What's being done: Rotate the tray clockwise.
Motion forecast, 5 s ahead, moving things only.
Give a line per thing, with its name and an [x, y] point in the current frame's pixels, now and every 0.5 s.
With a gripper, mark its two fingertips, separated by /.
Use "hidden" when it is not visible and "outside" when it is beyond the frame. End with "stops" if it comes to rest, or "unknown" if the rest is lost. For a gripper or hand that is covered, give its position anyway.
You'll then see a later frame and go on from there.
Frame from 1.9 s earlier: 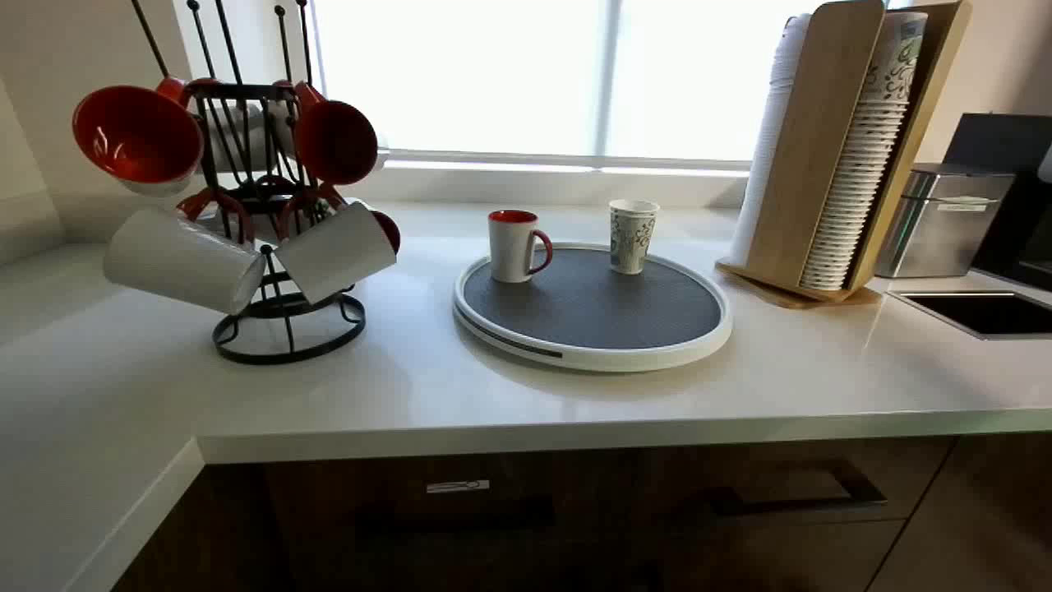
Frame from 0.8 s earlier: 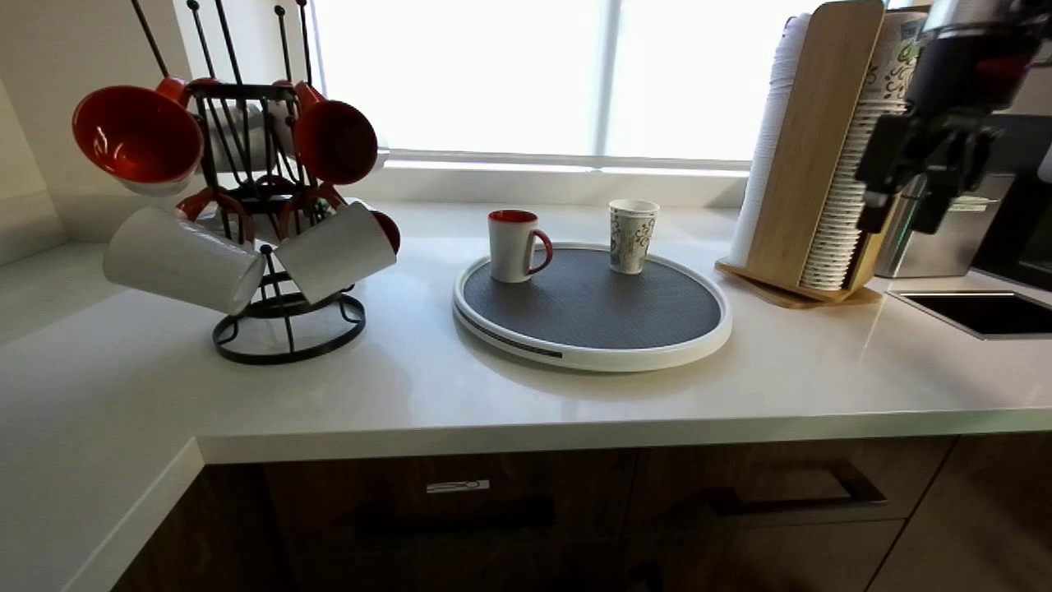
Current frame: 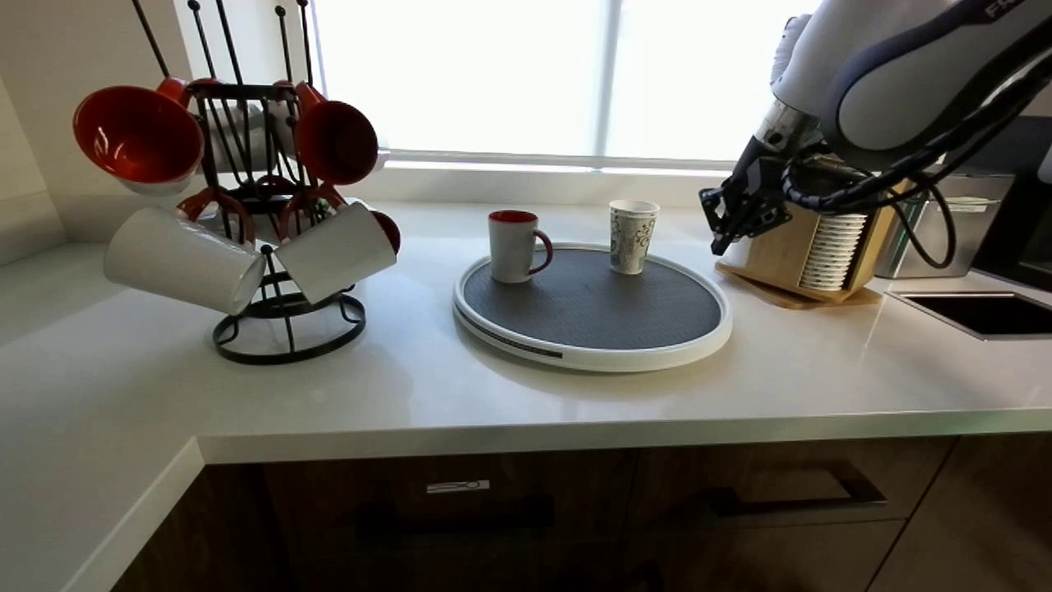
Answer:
white mug with red handle: [516, 247] [516, 247] [516, 247] [516, 247] [516, 247] [525, 242] [532, 238] [534, 237] [534, 237] [534, 237] [546, 236]
patterned paper cup: [631, 235] [631, 235] [631, 235] [631, 235] [631, 235] [646, 240] [656, 245] [657, 247] stops
gripper: [716, 253]/[715, 253] [713, 255]/[712, 255] [689, 274]/[689, 274] [683, 286]/[683, 286] [680, 292]/[679, 292] [683, 301]/[682, 301] [657, 306]/[656, 306] [674, 285]/[674, 285] [686, 288]/[685, 288] [694, 295]/[694, 295] [696, 305]/[695, 304]

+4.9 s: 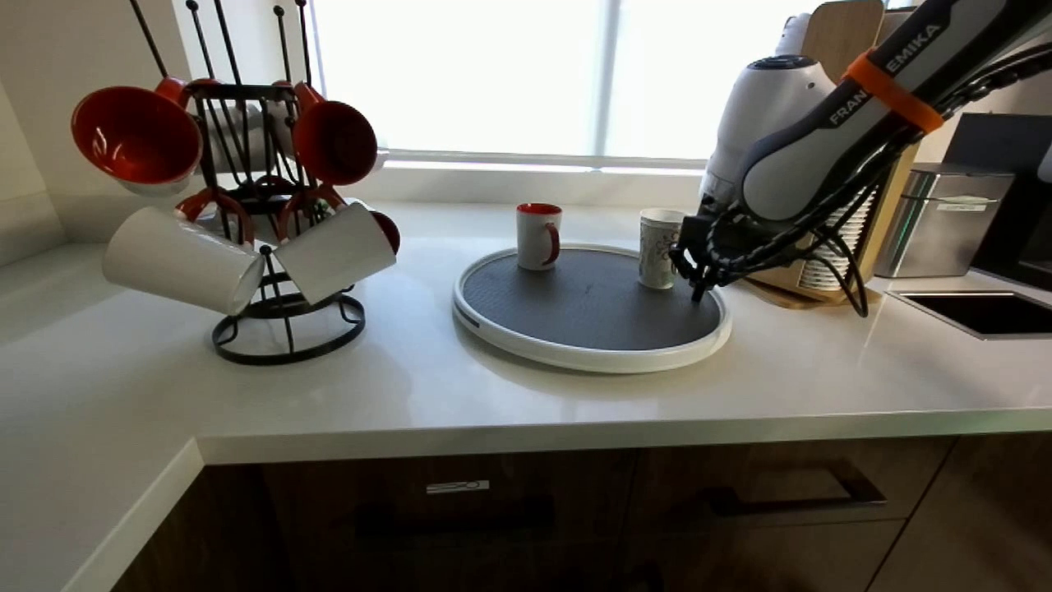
white mug with red handle: [539, 237] [564, 234] stops
gripper: [696, 300]/[695, 300] [685, 320]/[685, 320] [639, 311]/[639, 311] [685, 304]/[685, 304] [718, 288]/[717, 288] [745, 274]/[745, 274] [735, 267]/[735, 267] [708, 262]/[708, 262] [699, 270]/[699, 269] [708, 269]/[708, 269] [708, 279]/[707, 278]

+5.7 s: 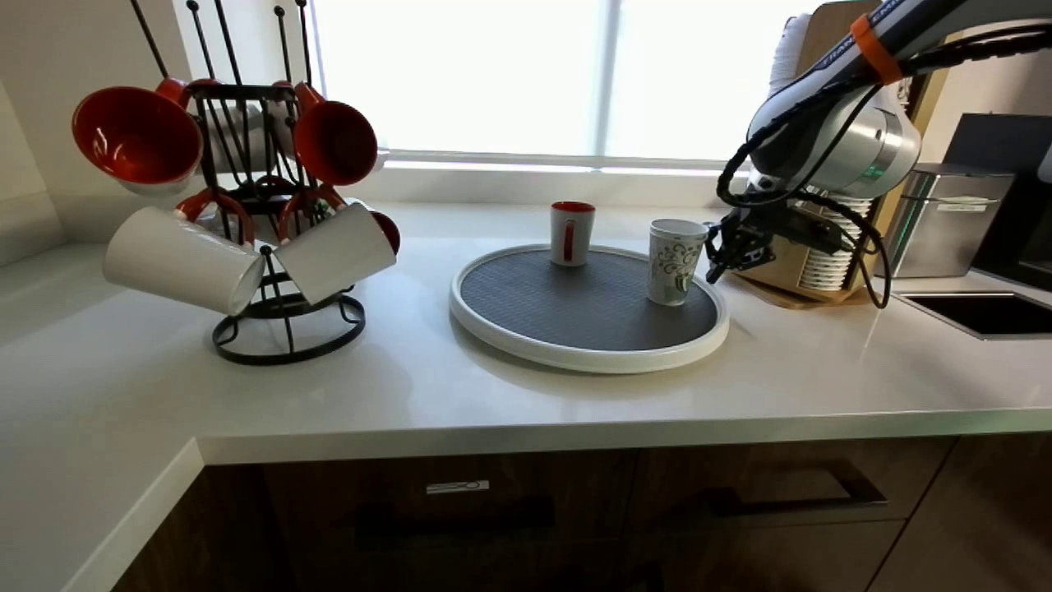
white mug with red handle: [572, 233] [587, 233] [593, 233] [593, 233] [593, 233] [593, 233] [594, 234] [600, 235] [619, 239] [637, 245] [644, 247]
patterned paper cup: [674, 261] [668, 266] [663, 269] [669, 272] [671, 273] [671, 273] [670, 273] [666, 274] [649, 280] [626, 285] [615, 285]
gripper: [710, 282]/[709, 282] [712, 295]/[712, 295] [703, 300]/[702, 300] [733, 291]/[732, 291] [717, 271]/[716, 271] [690, 268]/[689, 268] [683, 282]/[682, 282] [684, 286]/[683, 286] [689, 301]/[688, 301] [687, 315]/[686, 315] [674, 321]/[674, 321]

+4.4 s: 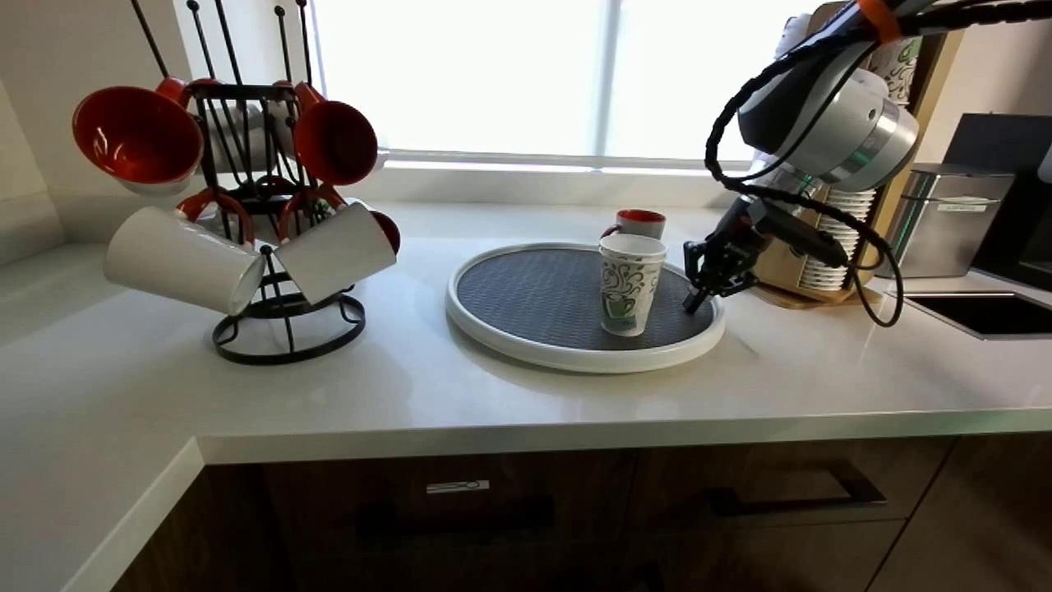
white mug with red handle: [636, 245] [643, 247] [649, 249] [653, 250] [655, 252] [661, 258] [668, 265] stops
patterned paper cup: [628, 285] [617, 285] [606, 285] [600, 285] [592, 284] [569, 281] [548, 277] [542, 276] [542, 276] [542, 276] [533, 275]
gripper: [688, 312]/[688, 312] [677, 320]/[677, 320] [668, 322]/[667, 322] [668, 321]/[668, 321] [667, 326]/[667, 326] [645, 335]/[645, 335] [619, 338]/[618, 338] [588, 332]/[588, 331] [597, 329]/[596, 329] [604, 331]/[604, 331] [592, 336]/[591, 336]

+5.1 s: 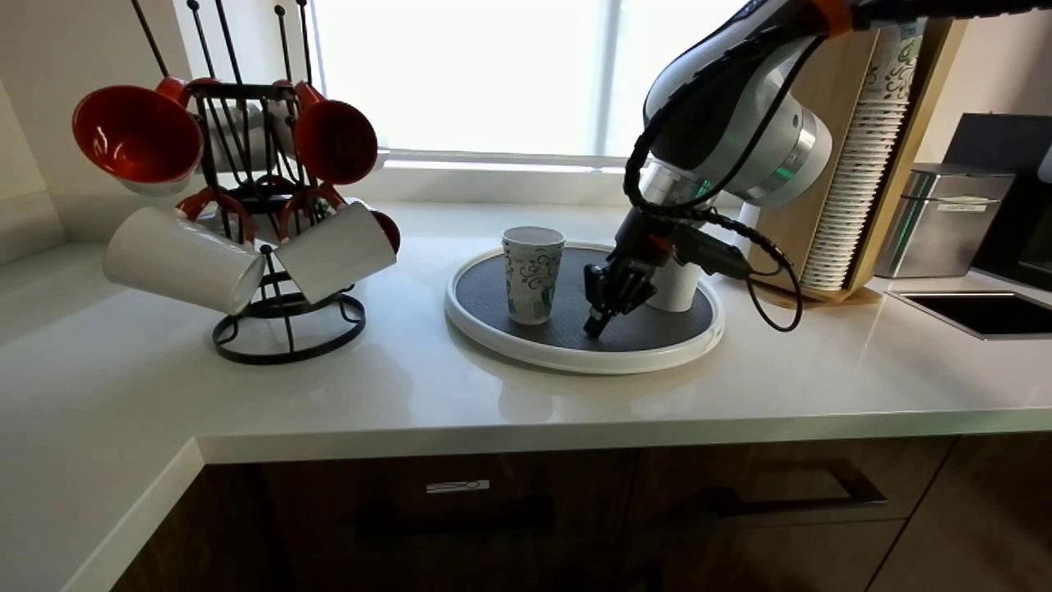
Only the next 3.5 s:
gripper: [590, 336]/[590, 336] [578, 335]/[578, 335] [560, 332]/[559, 332] [549, 327]/[549, 327] [577, 305]/[577, 304] [580, 275]/[570, 271] [627, 240]/[591, 230] [680, 209]/[643, 205]

